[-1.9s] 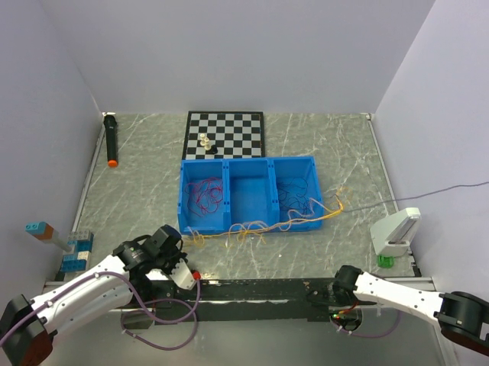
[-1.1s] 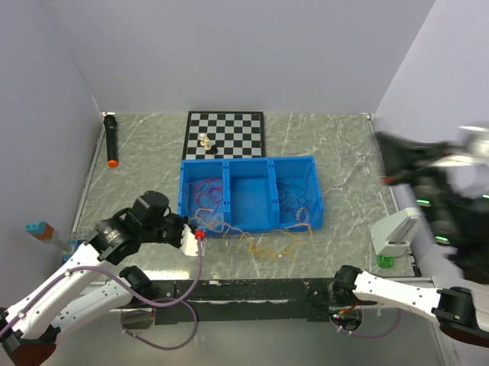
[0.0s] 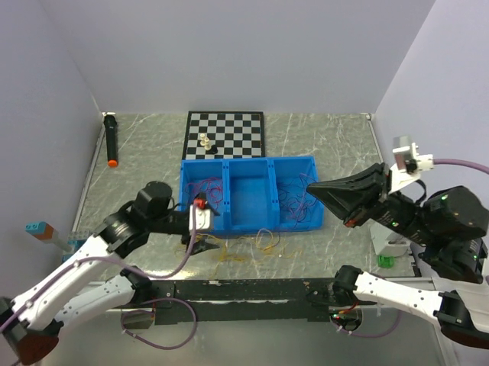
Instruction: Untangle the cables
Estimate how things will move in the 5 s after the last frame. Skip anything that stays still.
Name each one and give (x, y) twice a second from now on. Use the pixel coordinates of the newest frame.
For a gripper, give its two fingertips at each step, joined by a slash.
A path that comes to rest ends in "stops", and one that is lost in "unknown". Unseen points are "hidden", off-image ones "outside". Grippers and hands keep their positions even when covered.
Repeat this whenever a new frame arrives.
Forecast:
thin purple cable: (293, 210) (293, 209) (293, 209) (293, 205) (358, 187) (365, 167) (313, 149) (298, 150) (296, 174) (294, 196) (294, 197)
orange cable: (246, 248) (253, 249) (258, 250) (258, 253) (246, 256) (238, 257) (237, 256) (237, 257) (238, 255) (241, 248) (244, 242)
yellow cable: (244, 251) (252, 252) (259, 253) (261, 255) (251, 258) (243, 260) (241, 261) (239, 263) (238, 264) (238, 262) (237, 259)
robot's left gripper: (220, 215)/(220, 245) (249, 232)/(238, 256) (260, 227)/(252, 241) (257, 243)/(256, 245) (246, 246)/(246, 246) (228, 257)/(228, 257) (239, 242)/(239, 242) (238, 244)/(238, 244) (238, 233)/(238, 233) (242, 214)/(242, 214) (244, 204)/(244, 204)
robot's right gripper: (302, 182)/(302, 182) (305, 181)/(305, 181) (300, 183)/(300, 183) (298, 184)/(298, 184) (338, 166)/(338, 166) (389, 139)/(389, 139) (310, 123)/(310, 123) (307, 125)/(307, 125) (302, 137)/(302, 137) (279, 173)/(303, 168) (276, 193)/(292, 176)

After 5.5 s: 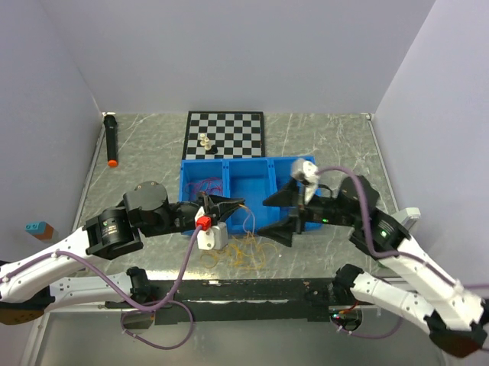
orange cable: (244, 240) (250, 229) (257, 212) (259, 208) (263, 208) (270, 205) (309, 189) (374, 170) (334, 174) (321, 176) (310, 180)
yellow cable: (237, 257) (240, 249) (243, 237) (245, 233) (249, 238) (250, 241) (269, 229) (326, 213) (287, 227) (260, 226) (248, 227)
robot's left gripper: (245, 201)/(245, 201) (245, 200)/(245, 201) (230, 190)/(240, 223) (246, 220)/(246, 253) (247, 226)/(248, 232) (245, 237)/(245, 237) (229, 243)/(229, 243) (226, 231)/(220, 259) (243, 201)/(253, 232) (252, 197)/(257, 214) (254, 192)/(260, 223)
robot's right gripper: (254, 228)/(260, 201) (240, 209)/(243, 203) (252, 190)/(252, 190) (253, 189)/(253, 189) (251, 189)/(251, 189) (267, 173)/(267, 173) (297, 165)/(297, 165) (389, 123)/(389, 123) (328, 130)/(328, 130) (311, 137)/(311, 137) (305, 141)/(305, 141)

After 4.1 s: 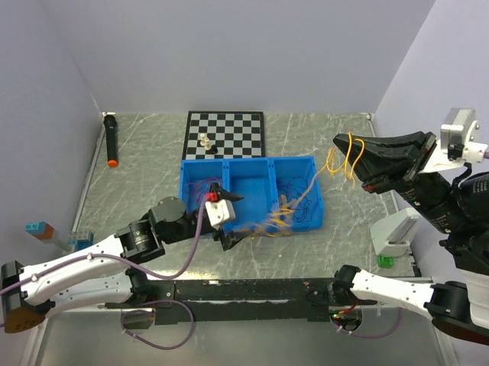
orange cable: (330, 174) (319, 177) (309, 180) (301, 184) (302, 186) (300, 187) (327, 184) (352, 182) (359, 185) (346, 180) (312, 166)
yellow cable: (271, 224) (258, 226) (246, 228) (249, 233) (259, 241) (268, 232) (249, 207) (230, 187) (223, 203) (218, 216) (214, 226)
robot's left gripper: (244, 198)/(254, 230) (254, 202)/(255, 208) (256, 191)/(262, 224) (268, 212)/(269, 219) (264, 212)/(266, 224) (264, 219)/(264, 219) (252, 198)/(252, 198) (209, 165)/(209, 165) (208, 182)/(208, 182) (209, 206)/(209, 206) (204, 229)/(204, 229)
robot's right gripper: (328, 131)/(328, 131) (308, 138)/(308, 138) (305, 141)/(305, 141) (293, 148)/(293, 148) (291, 150)/(291, 150) (289, 151)/(289, 151) (304, 151)/(304, 151) (377, 154)/(377, 154) (400, 150)/(400, 150) (427, 131)/(427, 131) (466, 125)/(466, 125)

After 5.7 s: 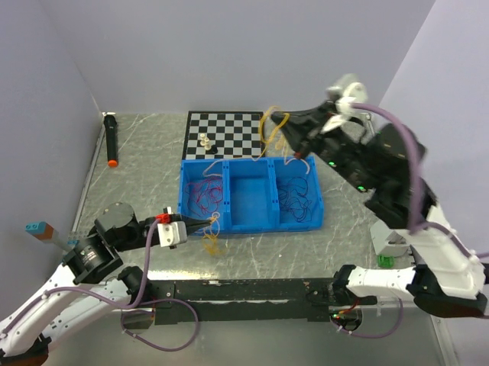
orange cable: (267, 147) (258, 149) (249, 154) (270, 137) (263, 147) (255, 169) (248, 183) (244, 190) stops
yellow cable: (212, 236) (211, 236) (215, 233) (211, 231) (209, 232) (211, 232) (212, 231) (211, 231) (209, 232) (200, 250) (201, 256)
robot's left gripper: (211, 221)/(211, 221) (208, 221)/(208, 221) (206, 220)/(206, 220) (206, 218)/(206, 218) (206, 218)/(206, 218) (206, 217)/(206, 217) (205, 216)/(205, 216) (204, 215)/(204, 216) (205, 208)/(205, 209) (206, 208)/(206, 210) (204, 233)/(204, 235)
robot's right gripper: (272, 112)/(272, 112) (251, 107)/(251, 107) (254, 125)/(254, 125) (273, 97)/(273, 97) (267, 110)/(267, 110) (253, 140)/(253, 140) (248, 156)/(248, 156) (240, 185)/(253, 185) (236, 186)/(255, 179) (233, 213)/(244, 201) (226, 252)/(238, 240)

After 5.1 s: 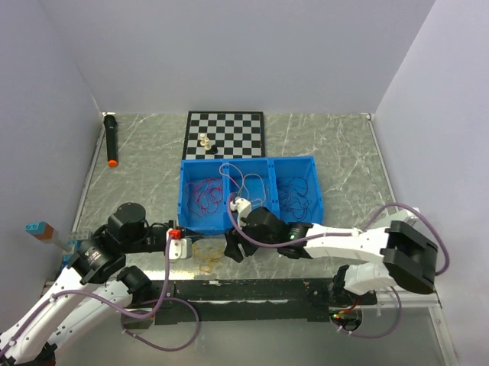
yellow cable: (202, 256) (203, 256) (222, 247) (223, 236) (216, 227) (227, 216) (238, 216) (237, 214) (252, 205) (311, 201) (268, 195)
robot's left gripper: (204, 233)/(204, 235) (203, 233)/(203, 236) (210, 233)/(211, 237) (222, 223)/(222, 227) (225, 224)/(225, 230) (223, 227)/(223, 227) (223, 217)/(224, 237) (223, 226)/(223, 227) (221, 228)/(221, 228) (223, 213)/(225, 241) (239, 213)/(239, 246)
robot's right gripper: (224, 252)/(237, 240) (215, 245)/(222, 239) (226, 215)/(226, 215) (227, 208)/(227, 208) (226, 201)/(226, 201) (236, 178)/(236, 178) (241, 173)/(241, 173) (239, 172)/(239, 172) (276, 153)/(276, 153) (334, 137)/(334, 137) (284, 143)/(284, 143)

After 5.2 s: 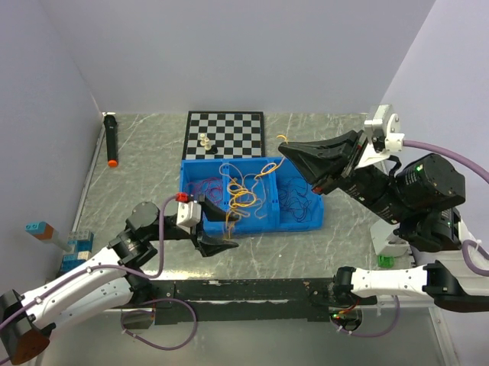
yellow cable: (246, 193) (261, 201) (268, 200) (300, 199) (372, 195) (403, 204) (336, 205) (306, 212) (296, 217) (278, 214) (303, 219)
robot's left gripper: (238, 220)/(238, 242) (235, 232)/(235, 232) (234, 235)/(234, 235) (221, 254)/(221, 254) (198, 264)/(198, 264) (230, 217)/(231, 244) (233, 217)/(235, 245) (234, 217)/(236, 244) (244, 230)/(241, 261) (242, 238)/(242, 241) (242, 228)/(241, 260)
robot's right gripper: (280, 142)/(280, 142) (295, 130)/(295, 130) (302, 120)/(302, 120) (371, 80)/(371, 80) outside (445, 69)/(445, 69) (397, 82)/(397, 82) (343, 93)/(343, 93) (310, 104)/(310, 104) (303, 106)/(303, 106) (301, 103)/(301, 103)

